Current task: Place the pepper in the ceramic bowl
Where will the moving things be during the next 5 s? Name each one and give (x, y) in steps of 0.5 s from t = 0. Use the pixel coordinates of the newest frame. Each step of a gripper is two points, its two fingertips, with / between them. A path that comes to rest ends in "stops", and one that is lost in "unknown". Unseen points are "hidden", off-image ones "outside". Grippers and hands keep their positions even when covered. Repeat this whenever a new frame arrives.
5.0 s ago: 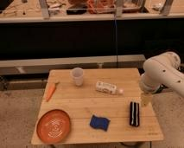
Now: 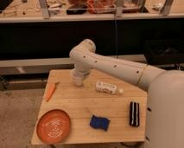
robot's right gripper: (87, 90)/(77, 76) (82, 91)/(72, 77) (77, 92)/(67, 79) (71, 94)/(61, 81) (68, 94)/(58, 81) (65, 94)/(55, 82) (64, 95)/(54, 83) (63, 95)/(53, 84) (63, 95)/(52, 84) stops

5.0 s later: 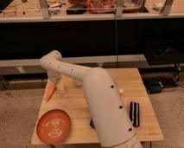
robot's right gripper: (62, 95)/(51, 84) (61, 95)/(51, 84) (60, 95)/(50, 84) (60, 95)/(50, 85) (60, 96)/(50, 85) (59, 96)/(49, 85) (59, 96)/(49, 86) (59, 96)/(49, 86) stops

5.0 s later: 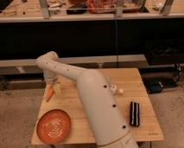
robot's right gripper: (58, 97)/(48, 87) (58, 97)/(48, 87) (58, 97)/(48, 88) (58, 98)/(48, 88) (58, 97)/(48, 89) (57, 97)/(49, 90) (56, 96)/(51, 91) (56, 93)/(55, 92) (57, 93)/(57, 92) (60, 94)/(56, 92) (61, 92)/(49, 85)

